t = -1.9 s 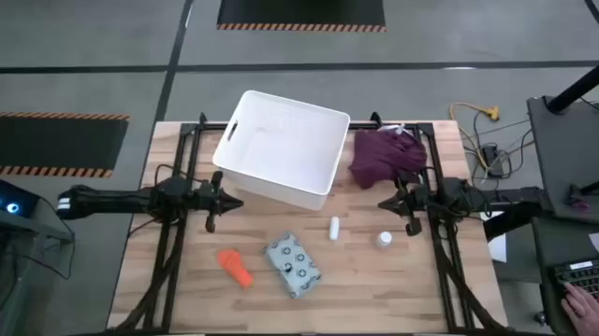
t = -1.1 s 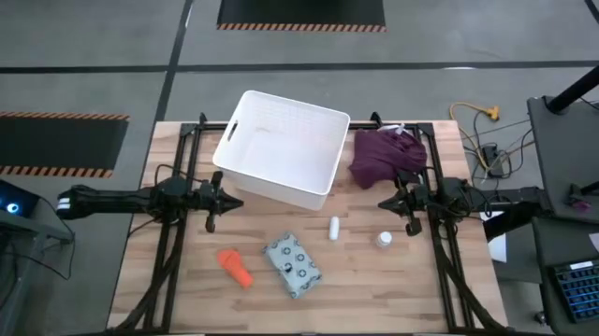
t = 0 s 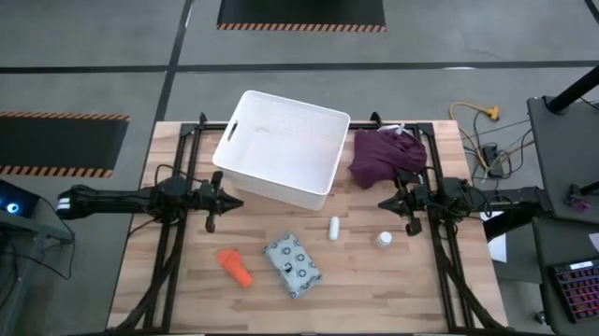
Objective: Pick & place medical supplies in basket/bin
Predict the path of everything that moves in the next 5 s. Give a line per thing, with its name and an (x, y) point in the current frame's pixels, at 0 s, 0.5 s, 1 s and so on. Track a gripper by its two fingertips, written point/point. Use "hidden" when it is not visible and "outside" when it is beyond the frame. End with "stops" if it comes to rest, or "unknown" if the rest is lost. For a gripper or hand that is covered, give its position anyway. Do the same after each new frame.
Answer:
small white pill bottle: (384, 240) (384, 240) (384, 240) (384, 240) (384, 240) hidden hidden hidden hidden hidden (346, 229)
robot's right gripper: (378, 206)/(378, 206) (379, 205)/(379, 205) (382, 183)/(382, 183) (380, 187)/(377, 180) (374, 222)/(374, 211) (383, 245)/(385, 227) (383, 242)/(388, 224) (382, 243)/(388, 226) (381, 243)/(386, 229) (380, 244)/(383, 236) (343, 231)/(345, 222)

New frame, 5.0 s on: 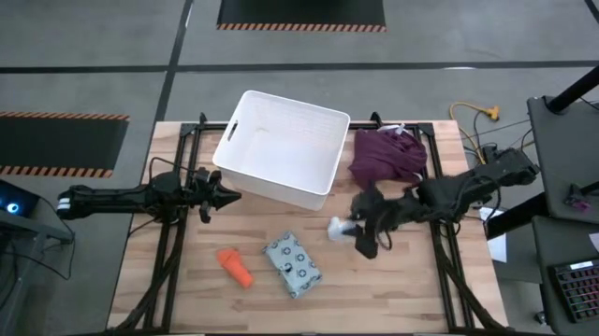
small white pill bottle: (346, 229) hidden hidden hidden hidden hidden hidden hidden hidden hidden (315, 165)
robot's right gripper: (343, 231)/(345, 222) (318, 167)/(321, 159) (301, 136)/(305, 129) (308, 143)/(311, 136) (307, 146)/(310, 139) (310, 159)/(312, 152) (311, 164)/(314, 156) (307, 160)/(311, 146) (305, 146)/(310, 133) (334, 184)/(341, 170) (342, 218)/(354, 210)

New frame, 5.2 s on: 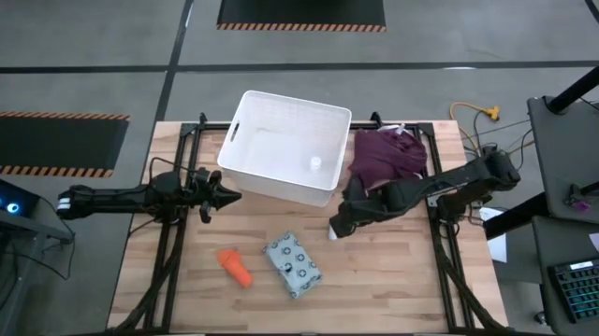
white gauze roll: (334, 228) hidden hidden hidden hidden (302, 161) hidden hidden hidden (310, 184) (310, 184)
robot's right gripper: (338, 223)/(353, 214) (329, 228)/(344, 222) (326, 232)/(337, 227) (328, 243)/(330, 241) (288, 225)/(288, 222) (306, 169)/(307, 167) (306, 177)/(315, 166) (288, 215)/(287, 193) (296, 266)/(293, 246) (286, 286)/(287, 269) (278, 289)/(283, 277)

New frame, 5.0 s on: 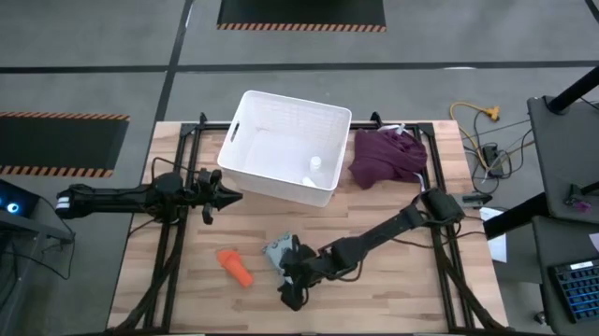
blue-grey patterned packet: (292, 265) (292, 265) (292, 265) (300, 265) (310, 273) (311, 270) (297, 252) (285, 196) (285, 139) (281, 126) (273, 129)
robot's right gripper: (278, 289)/(283, 277) (280, 283)/(285, 270) (281, 284)/(286, 271) (296, 283)/(299, 275) (306, 285)/(306, 285) (306, 277)/(306, 277) (295, 269)/(295, 269) (279, 208)/(279, 208) (284, 133)/(284, 133) (275, 129)/(275, 129) (270, 129)/(270, 128)

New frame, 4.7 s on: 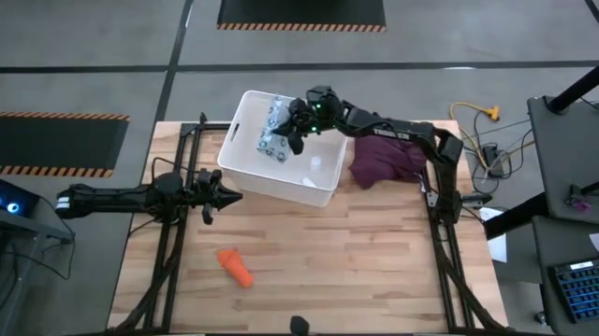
blue-grey patterned packet: (277, 130) (270, 128) (266, 140) (265, 153) stops
robot's left gripper: (242, 197)/(242, 197) (242, 197)/(242, 197) (242, 197)/(242, 197) (242, 197)/(242, 197) (242, 196)/(242, 197) (242, 196)/(242, 197) (239, 191)/(239, 191) (224, 172)/(221, 178) (237, 165)/(235, 176) (250, 201)/(246, 212) (262, 241)/(257, 251)
robot's right gripper: (273, 131)/(273, 131) (267, 127)/(269, 122) (271, 127)/(276, 115) (275, 139)/(274, 126) (326, 166)/(325, 157) (370, 180)/(369, 175) (373, 183)/(373, 182) (374, 174)/(375, 173) stops

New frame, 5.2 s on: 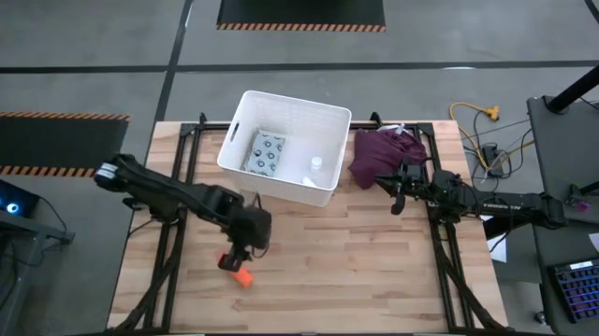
orange plastic bottle: (235, 267) (235, 267) (234, 268) (244, 267) (277, 216) (294, 144) (293, 128) (299, 139) (306, 161) stops
robot's left gripper: (258, 249)/(253, 260) (247, 264)/(237, 279) (243, 264)/(233, 277) (245, 267)/(241, 273) (287, 228)/(286, 234) (289, 125)/(292, 129) (292, 127)/(293, 132) (294, 122)/(298, 135) (308, 105)/(312, 118) (294, 137)/(295, 142) (253, 176)/(253, 176)

